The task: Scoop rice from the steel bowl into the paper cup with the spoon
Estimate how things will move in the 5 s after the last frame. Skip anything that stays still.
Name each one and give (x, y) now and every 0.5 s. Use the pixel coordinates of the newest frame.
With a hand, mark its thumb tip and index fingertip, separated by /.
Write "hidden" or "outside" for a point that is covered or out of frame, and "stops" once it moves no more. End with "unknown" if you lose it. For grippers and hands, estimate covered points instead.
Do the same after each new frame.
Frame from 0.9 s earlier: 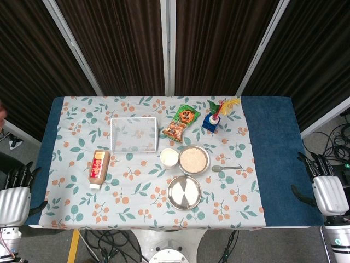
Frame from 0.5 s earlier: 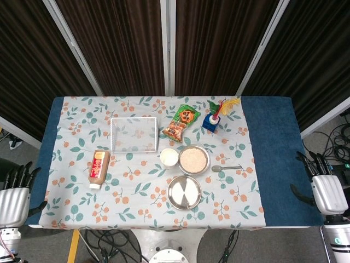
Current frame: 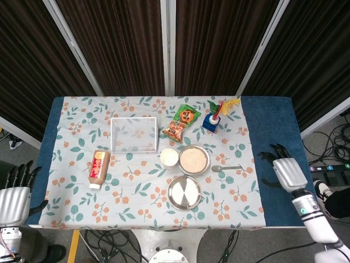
metal spoon: (226, 168) (226, 168) (226, 168) (226, 168) (226, 167) (231, 163) (224, 155) (208, 153) (198, 156) (200, 155) (203, 152)
right robot hand: (261, 179)/(258, 155) (239, 172)/(236, 163) (233, 171)/(230, 164) (231, 170)/(229, 164) (231, 170)/(229, 165) (236, 166)/(234, 162) (227, 156)/(224, 152) (209, 153)/(205, 148) (200, 156)/(195, 151) (203, 155)/(198, 150) (207, 152)/(202, 147)

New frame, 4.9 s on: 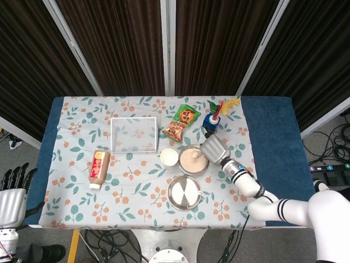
metal spoon: (205, 152) (195, 149) (184, 148) (177, 146) (176, 146) (176, 147) (178, 147) (178, 148) (182, 145) (186, 167) (190, 186)
right robot hand: (209, 153)/(204, 148) (200, 149)/(194, 144) (189, 148)/(183, 143) (181, 144)/(179, 139) (180, 142)/(179, 137) (180, 143)/(180, 139) (182, 143)/(182, 138) (183, 145)/(183, 140) (186, 142)/(186, 136) (187, 167)/(184, 161) (189, 187)/(183, 181)

